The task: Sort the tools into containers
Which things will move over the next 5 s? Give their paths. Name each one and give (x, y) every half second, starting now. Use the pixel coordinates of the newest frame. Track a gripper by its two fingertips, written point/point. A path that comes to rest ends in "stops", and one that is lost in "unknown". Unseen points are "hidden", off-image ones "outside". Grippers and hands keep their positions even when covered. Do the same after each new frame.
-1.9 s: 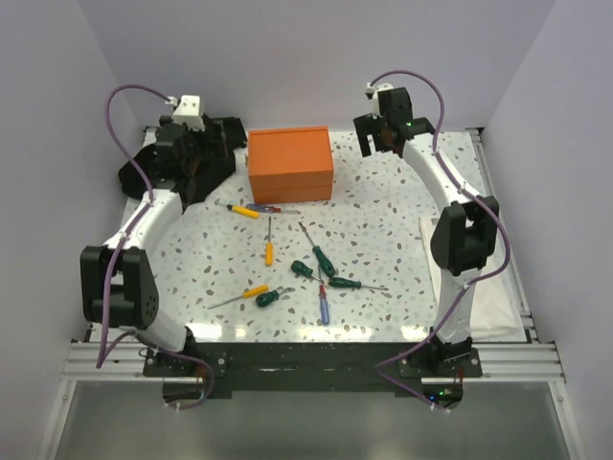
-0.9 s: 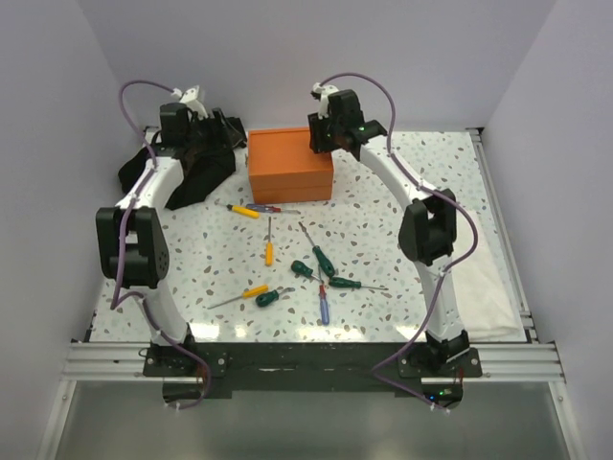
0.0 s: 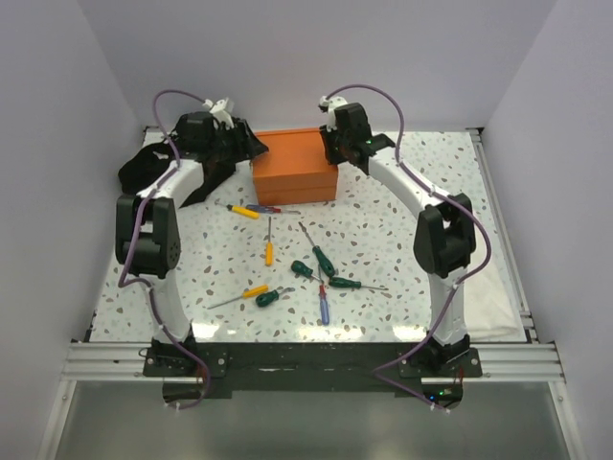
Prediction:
orange drawer box: (294, 166) (323, 170) (347, 170) (352, 167) (354, 166) stops
clear plastic drawer: hidden hidden hidden hidden hidden hidden hidden (340, 173) (319, 173) (300, 172) (300, 172)
robot's left gripper: (252, 152)/(268, 149) (281, 158)/(295, 157) (304, 159)/(319, 162) (311, 148)/(328, 152) (256, 122)/(282, 121) (274, 168)/(293, 166) (296, 178)/(313, 176) (291, 179)/(310, 176) (265, 173)/(285, 171) (245, 174)/(267, 172) (253, 144)/(269, 160)
robot's right gripper: (328, 155)/(334, 153) (359, 157)/(364, 156) (382, 156)/(388, 155) (389, 156)/(396, 154) (375, 142)/(394, 136) (359, 149)/(359, 149) (359, 149)/(359, 149) (373, 147)/(373, 147) (392, 146)/(393, 146) stops

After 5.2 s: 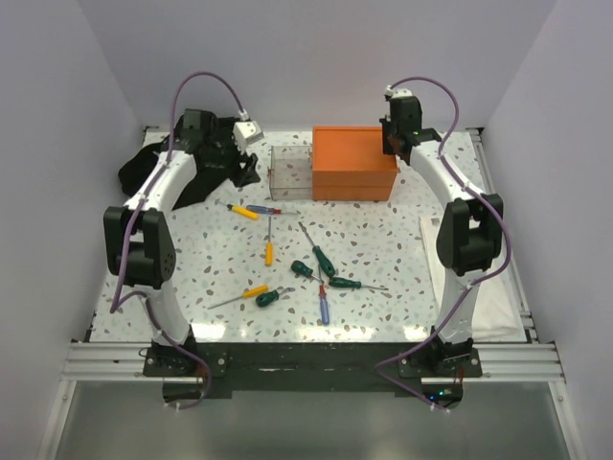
yellow screwdriver with black collar: (239, 209) (239, 209) (238, 210) (237, 217) (270, 139) (291, 161) (303, 182) (306, 187) stops
blue and red screwdriver: (270, 210) (270, 210) (270, 210) (271, 214) (270, 215) (270, 215) (270, 215) (270, 215) (270, 211) (271, 205) (282, 171)
robot's left gripper: (250, 162)/(260, 179) (240, 189)/(242, 208) (246, 202)/(246, 217) (243, 219)/(243, 221) (273, 131)/(275, 132) (288, 152)/(294, 150) (263, 133)/(273, 142) (260, 186)/(258, 202) (269, 208)/(265, 220) (264, 221)/(263, 225) (276, 164)/(278, 166)

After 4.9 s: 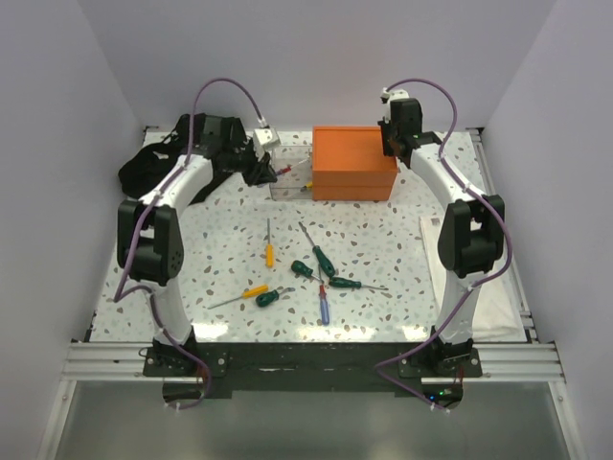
blue and red screwdriver: (281, 172) (287, 169) (295, 177) (299, 185) (299, 185) (299, 185) (299, 185) (299, 185) (298, 184) (296, 179) (295, 178)
small yellow screwdriver: (269, 244) (269, 244) (269, 244) (269, 244) (269, 245) (271, 243) (270, 177) (290, 164) (304, 177) stops
robot's left gripper: (275, 175)/(277, 179) (286, 161)/(289, 162) (279, 159)/(291, 161) (254, 211)/(267, 215) (266, 249)/(282, 256) (267, 254)/(268, 255) (257, 175)/(257, 176) (287, 174)/(293, 175) (251, 197)/(260, 207) (243, 271)/(245, 287) (241, 273)/(246, 288)

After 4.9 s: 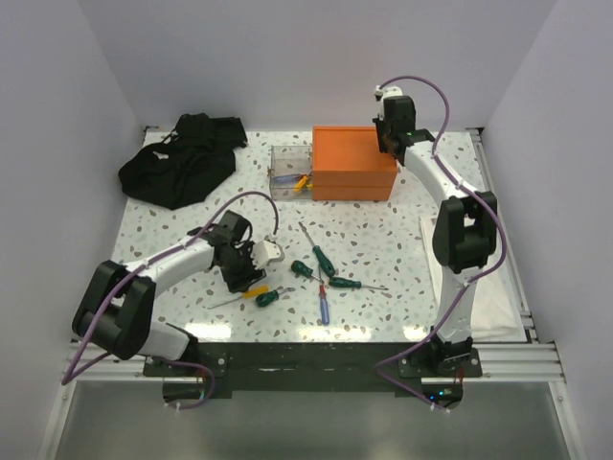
long yellow screwdriver: (243, 295) (243, 295) (243, 295) (247, 267) (255, 192) (281, 156) (295, 164) (299, 170) stops
robot's left gripper: (241, 274)/(246, 290) (247, 259)/(252, 277) (247, 280)/(248, 298) (250, 278)/(250, 279) (261, 181)/(262, 182) (288, 142)/(288, 143) (291, 158)/(297, 162) (275, 182)/(283, 193) (291, 230)/(289, 245) (327, 225)/(318, 239) (322, 253)/(312, 262)

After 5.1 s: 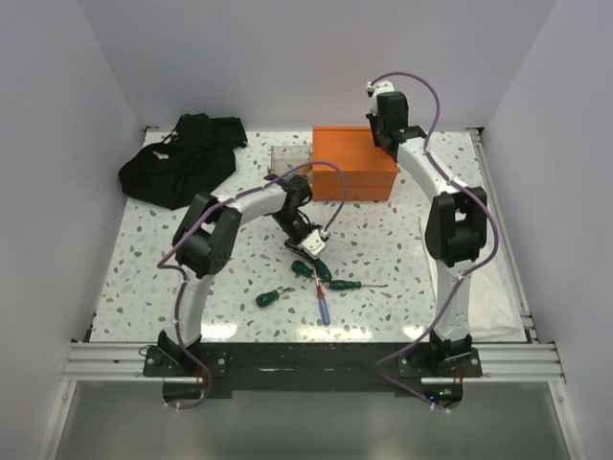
large green screwdriver: (314, 260) (302, 227) (284, 141) (289, 141) (289, 149) (295, 169) stops
slim green screwdriver: (353, 286) (353, 286) (353, 286) (353, 286) (353, 286) (353, 286) (353, 286) (353, 286) (355, 292) (362, 314) (371, 327)
robot's left gripper: (320, 255)/(313, 262) (304, 225)/(302, 230) (283, 139)/(286, 143) (288, 141)/(292, 143) (289, 149)/(293, 150) (284, 152)/(295, 155) (279, 106)/(291, 112) (267, 128)/(280, 132) (254, 137)/(267, 141) (246, 144)/(260, 148) (241, 150)/(255, 155)
robot's right gripper: (382, 136)/(383, 136) (382, 136)/(383, 136) (382, 136)/(383, 136) (382, 136)/(383, 136) (382, 136)/(382, 136) (382, 136)/(382, 136) (373, 167)/(393, 154) (349, 271)/(347, 251) (346, 295)/(345, 289) (332, 229)/(332, 225) (382, 303)/(368, 281)

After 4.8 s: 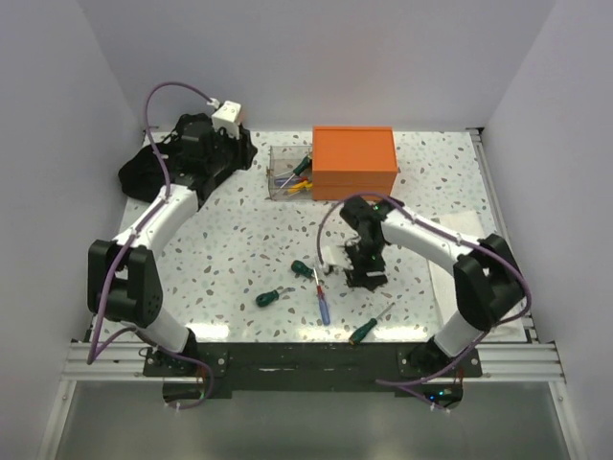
slim green screwdriver: (369, 326) (374, 330) (371, 329) (360, 306) (314, 215) (288, 146) (291, 165) (296, 180) stops
robot's left gripper: (241, 145)/(256, 149) (241, 158)/(256, 163) (242, 165)/(256, 169) (241, 163)/(254, 167) (231, 158)/(245, 162) (219, 155)/(234, 160) (226, 159)/(240, 163) (245, 187)/(256, 194) (299, 237)/(296, 254) (332, 280)/(319, 290) (327, 301)/(321, 304)
robot's right gripper: (369, 288)/(360, 268) (386, 317)/(367, 297) (377, 331)/(359, 315) (359, 311)/(357, 310) (293, 189)/(293, 185) (284, 142)/(287, 139) (286, 160)/(290, 157) (281, 157)/(301, 143) (344, 130)/(367, 124) (344, 148)/(367, 145) (343, 145)/(366, 143)

